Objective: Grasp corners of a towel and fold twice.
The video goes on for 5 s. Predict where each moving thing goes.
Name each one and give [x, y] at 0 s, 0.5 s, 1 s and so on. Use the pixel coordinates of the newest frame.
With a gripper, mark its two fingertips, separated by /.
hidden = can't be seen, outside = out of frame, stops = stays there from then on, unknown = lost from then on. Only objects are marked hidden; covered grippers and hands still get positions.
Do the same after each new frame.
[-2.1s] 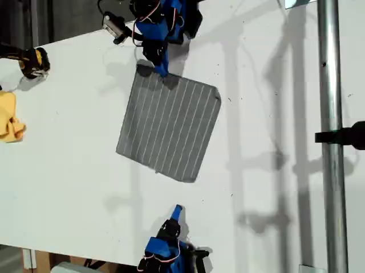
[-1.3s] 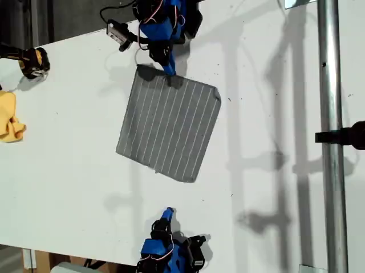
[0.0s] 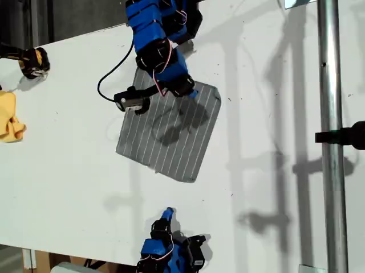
robot's right gripper: [190, 93]/[190, 93] [192, 92]/[200, 106] [194, 88]/[204, 107] [202, 83]/[208, 100] [206, 82]/[211, 98] [206, 83]/[206, 83] [201, 82]/[206, 99] [192, 80]/[197, 101] [198, 75]/[201, 95] [205, 75]/[207, 93] [208, 79]/[210, 96]

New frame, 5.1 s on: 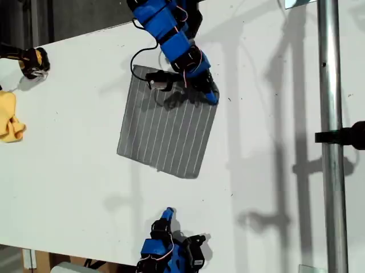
robot's left gripper: [171, 206]/[171, 206] [171, 206]/[171, 206] [169, 204]/[169, 204] [166, 193]/[166, 193] [178, 171]/[178, 171] [185, 170]/[173, 174] [188, 170]/[173, 176] [189, 165]/[177, 172] [189, 167]/[186, 169] [188, 166]/[188, 166] [187, 165]/[186, 165]
robot's right gripper: [209, 81]/[211, 97] [208, 84]/[209, 85] [209, 83]/[209, 84] [209, 86]/[209, 86] [209, 87]/[209, 87] [209, 87]/[209, 87] [208, 87]/[208, 87] [208, 87]/[208, 87] [208, 87]/[208, 87] [207, 87]/[207, 87] [206, 95]/[206, 95]

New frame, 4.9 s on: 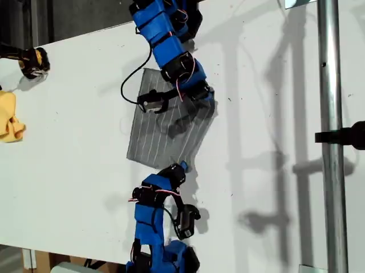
grey striped towel: [169, 119] [165, 121] [158, 120] [147, 116] [142, 114] [147, 117] [149, 117] [149, 115] stops
robot's left gripper: [187, 165]/[187, 165] [184, 170]/[184, 170] [151, 160]/[151, 160] [127, 151]/[127, 151] [128, 150]/[127, 150] [140, 159]/[140, 159] [144, 159]/[144, 159] [145, 166]/[142, 169] [131, 173]/[124, 186] [142, 193]/[138, 199] [165, 200]/[165, 200]
robot's right gripper: [205, 93]/[205, 93] [197, 93]/[197, 93] [164, 84]/[164, 85] [125, 71]/[125, 71] [135, 68]/[135, 68] [151, 70]/[151, 71] [164, 68]/[164, 68] [167, 62]/[167, 67] [151, 61]/[147, 84] [160, 51]/[151, 73] [169, 50]/[161, 72]

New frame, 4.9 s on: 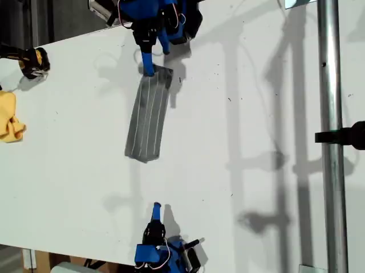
grey striped towel: [149, 114] [149, 114] [149, 114] [149, 112] [153, 109] [158, 107] [160, 111] [157, 123] [156, 132] stops
robot's left gripper: [160, 202]/[160, 202] [167, 201]/[167, 201] stops
robot's right gripper: [167, 49]/[158, 70] [168, 53]/[163, 75] [167, 57]/[160, 78] [163, 59]/[158, 74] [161, 70]/[160, 70] [165, 60]/[164, 60] [152, 89]/[152, 90] [147, 118]/[147, 118] [148, 131]/[147, 139] [123, 147]/[119, 167] [128, 105]/[127, 106]

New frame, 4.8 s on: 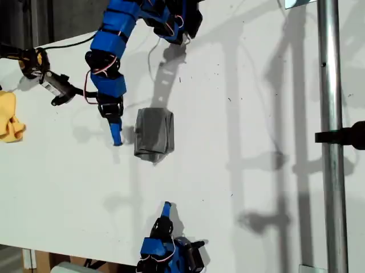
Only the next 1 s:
robot's right gripper: [117, 129]/[115, 140] [157, 80]/[157, 80] [170, 71]/[168, 74]

